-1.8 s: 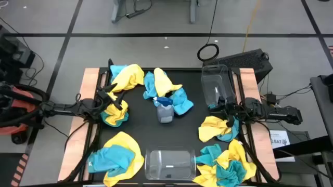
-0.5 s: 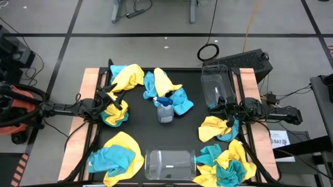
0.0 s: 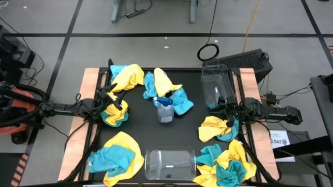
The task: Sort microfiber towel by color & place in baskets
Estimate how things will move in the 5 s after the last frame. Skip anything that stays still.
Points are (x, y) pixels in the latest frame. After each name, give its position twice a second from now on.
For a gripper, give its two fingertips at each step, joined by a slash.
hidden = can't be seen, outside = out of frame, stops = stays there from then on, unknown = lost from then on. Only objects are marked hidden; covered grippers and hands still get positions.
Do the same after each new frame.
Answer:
yellow microfiber towel: (213, 128) (213, 128) (213, 128) (213, 128) (213, 128) (213, 128) (213, 128) (213, 128) (212, 128) (208, 130) (205, 130)
robot's right gripper: (209, 113)/(208, 111) (209, 113)/(208, 111) (209, 113)/(208, 111) (209, 113)/(208, 111) (209, 113)/(208, 110) (219, 100)/(217, 97) (205, 113)/(203, 105) (219, 132)/(218, 123) (227, 132)/(226, 124) (221, 131)/(221, 128) (214, 127)/(214, 127)

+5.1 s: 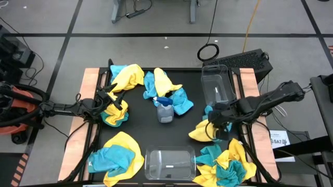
yellow microfiber towel: (204, 130) (206, 118) (206, 124) (195, 141) (183, 157) (176, 167) (175, 165) stops
blue microfiber towel: (217, 123) (211, 125) (206, 132) (207, 127) (207, 123) (207, 120) (207, 120) (207, 120) (206, 121) stops
robot's right gripper: (213, 126)/(213, 126) (214, 121)/(214, 121) (206, 125)/(206, 125) (190, 149)/(190, 149) (180, 161)/(180, 161) (178, 166)/(176, 164) (184, 169)/(176, 159) (196, 149)/(192, 139) (208, 141)/(206, 131) (210, 138)/(209, 130) (207, 133)/(207, 132)

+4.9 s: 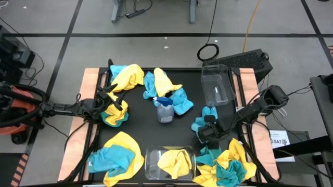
blue microfiber towel: (205, 122) (199, 121) (197, 115) (210, 87) (217, 76) (218, 84) (218, 90) (217, 92) stops
robot's right gripper: (207, 134)/(207, 132) (203, 128)/(203, 128) (201, 115)/(201, 115) (214, 85)/(214, 85) (222, 73)/(222, 73) (218, 84)/(218, 83) (218, 90)/(219, 88) (217, 91)/(223, 84) (215, 100)/(217, 92) (214, 118)/(212, 109) (219, 137)/(216, 128)

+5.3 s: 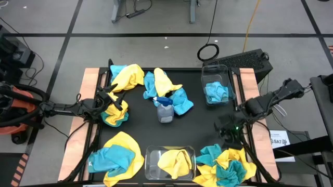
teal microfiber towel: (231, 174) (231, 174) (230, 174) (229, 175) (228, 176) (224, 168) (217, 131) (214, 89) (217, 80) (219, 72) (218, 79)
robot's right gripper: (223, 149)/(220, 139) (229, 169)/(226, 161) (229, 178)/(227, 170) (227, 178)/(226, 172) (226, 178)/(226, 178) (225, 161)/(225, 161) (220, 119)/(220, 119) (226, 75)/(226, 75) (242, 52)/(242, 52) (234, 54)/(234, 54) (230, 52)/(230, 52)

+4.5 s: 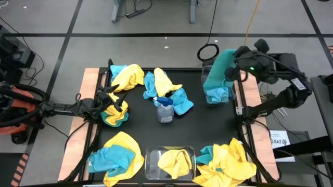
teal microfiber towel: (219, 72) (218, 79) (217, 85) (216, 90) stops
robot's right gripper: (234, 54)/(234, 54) (230, 52)/(230, 52) (223, 66)/(223, 66) (217, 78)/(217, 78) (214, 83)/(214, 83) (212, 88)/(212, 87) (212, 87)/(215, 84) (214, 81)/(219, 77) (215, 96)/(217, 92) (216, 111)/(215, 105) (214, 131)/(212, 125)

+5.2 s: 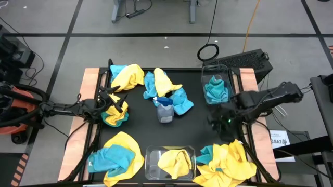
yellow microfiber towel: (233, 161) (233, 161) (233, 161) (233, 161) (234, 162) (230, 160) (220, 156) (203, 151) (190, 139) (183, 151) (175, 160)
robot's left gripper: (121, 86)/(128, 94) (121, 86)/(128, 94) (121, 86)/(128, 94) (121, 86)/(128, 94) (121, 86)/(128, 94) (124, 88)/(128, 98) (124, 89)/(128, 99) stops
robot's right gripper: (215, 139)/(213, 132) (222, 153)/(220, 145) (224, 159)/(222, 151) (227, 165)/(225, 156) (225, 163)/(224, 157) (225, 157)/(225, 157) (215, 148)/(215, 148) (196, 145)/(196, 145) (188, 135)/(188, 135) (182, 145)/(182, 145) (171, 161)/(171, 161)

